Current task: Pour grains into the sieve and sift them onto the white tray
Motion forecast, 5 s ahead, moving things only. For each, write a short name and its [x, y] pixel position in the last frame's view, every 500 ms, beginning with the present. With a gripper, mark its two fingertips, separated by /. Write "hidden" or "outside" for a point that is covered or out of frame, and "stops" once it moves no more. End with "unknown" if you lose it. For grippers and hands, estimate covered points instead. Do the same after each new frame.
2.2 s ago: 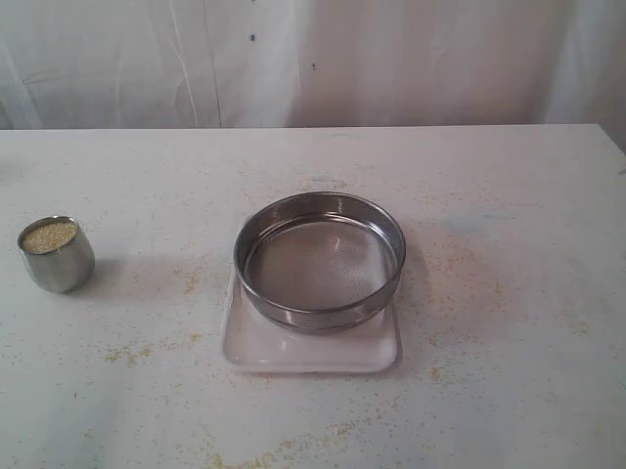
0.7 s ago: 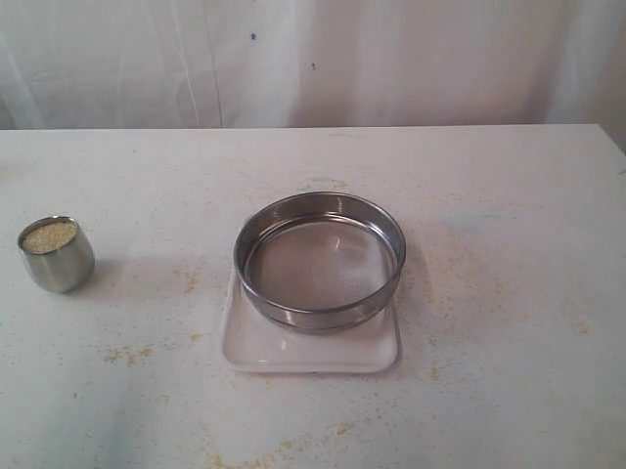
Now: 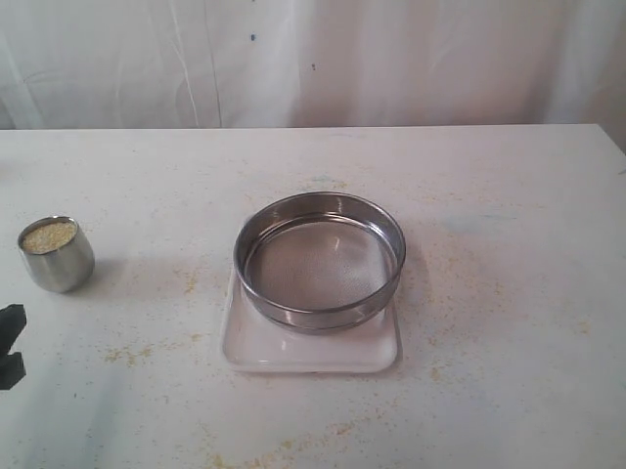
robot's left gripper: outside/[21, 313] [1, 286]/[73, 282] [11, 262]/[87, 258] [13, 287]/[90, 280] [19, 266]/[95, 259] [24, 250]/[98, 242] [23, 261]/[97, 252] [21, 256]/[94, 245] [29, 261]/[101, 251] [30, 260]/[102, 250] [32, 253]/[103, 242]

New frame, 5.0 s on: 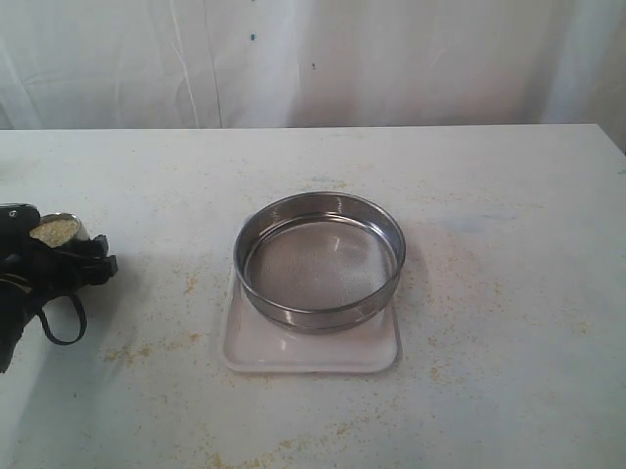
small steel cup: [62, 251] [70, 248] [83, 247] [113, 248] [135, 250] [157, 253] [168, 238] [181, 216] [220, 192] [257, 193] [270, 198]
yellow grains: [54, 234] [62, 231] [75, 230] [106, 232] [129, 235] [152, 238] [163, 224] [178, 202] [223, 182] [270, 192] [299, 230]
robot's left gripper: [32, 253]/[103, 242] [37, 252]/[100, 243] [63, 247]/[123, 247] [97, 246]/[153, 256] [136, 244]/[187, 264] [150, 248]/[199, 271] [150, 232]/[199, 257] [167, 207]/[216, 239] [208, 188]/[255, 230] [239, 180]/[275, 236] [254, 186]/[272, 249]

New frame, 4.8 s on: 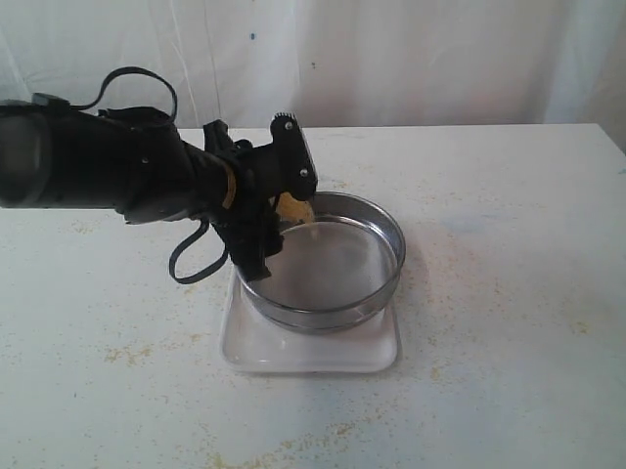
small steel cup: [271, 196] [269, 200] hidden [289, 160] [288, 149] [273, 133] [74, 139] [47, 212] [64, 216] [52, 243] [52, 265]
yellow grains: [291, 206] [311, 266] [313, 276] [320, 278] stops
robot's left gripper: [250, 181]/[275, 243] [255, 187]/[257, 252] [279, 154]/[238, 207] [320, 133]/[266, 176] [317, 127]/[260, 169] [283, 91]/[252, 161] [21, 129]/[102, 170] [11, 216]/[87, 219] [41, 220]/[110, 226] [27, 248]/[95, 244] [25, 274]/[92, 266]

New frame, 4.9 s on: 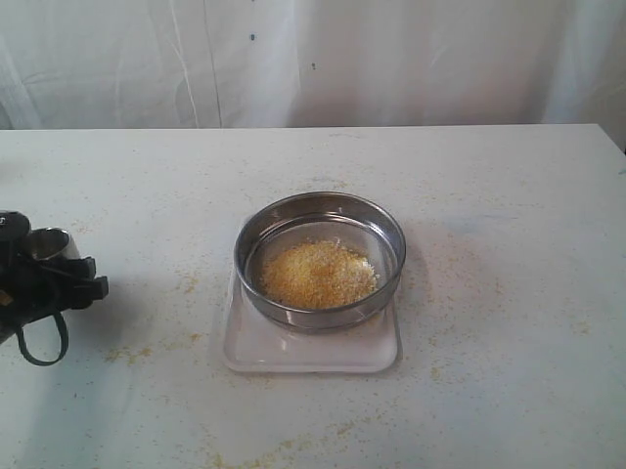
robot's left gripper: [24, 273]/[92, 266] [31, 267]/[97, 262] [28, 262]/[102, 260] [10, 248]/[91, 249] outside/[52, 219] [70, 216]/[74, 218] outside outside outside outside outside

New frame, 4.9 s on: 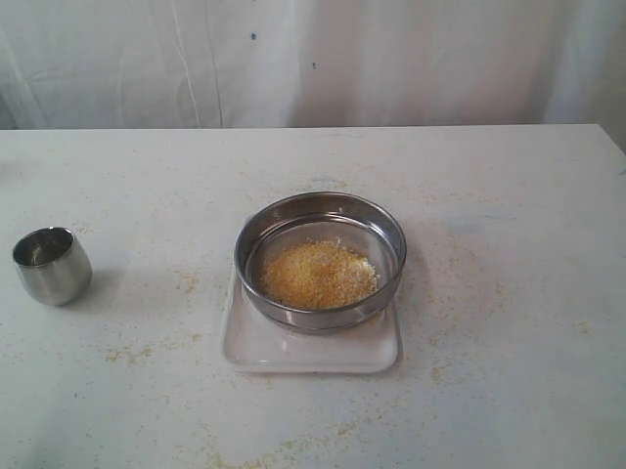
round steel sieve: [320, 262] [320, 262] [320, 262] [320, 262] [320, 262] [320, 262] [321, 262] [323, 262] [325, 262] [317, 251] [309, 240]
white tray: [310, 300] [310, 300] [310, 300] [310, 300] [310, 300] [310, 300] [311, 300] [313, 299] [316, 299] [319, 303] [322, 307]
robot's right gripper: outside outside outside outside [493, 193]/[527, 190] [380, 190]/[424, 186] [373, 228]/[412, 214] [375, 252]/[410, 239] [384, 254]/[397, 250] [386, 250]/[393, 248] [369, 225]/[375, 223]

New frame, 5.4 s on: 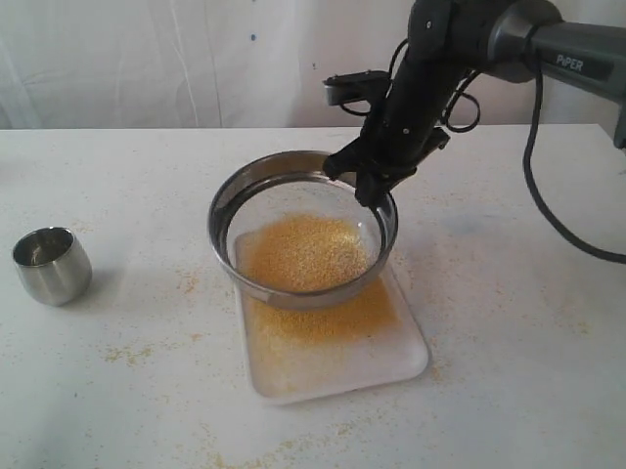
round steel sieve: [303, 231] [309, 235] [314, 239] [319, 240] [321, 230] [323, 236] [326, 252] [325, 239] [313, 236] [322, 235] [316, 256]
yellow grains: [313, 278] [314, 289] [316, 300] [317, 309] stops
robot's right gripper: [364, 200]/[371, 198] [370, 203]/[376, 201] [371, 206]/[377, 205] [376, 216]/[382, 213] [381, 203]/[383, 202] [387, 211]/[390, 210] [382, 221]/[384, 220] [381, 215]/[384, 214] [397, 206]/[400, 205] [364, 221]/[367, 220] [389, 209]/[392, 208]

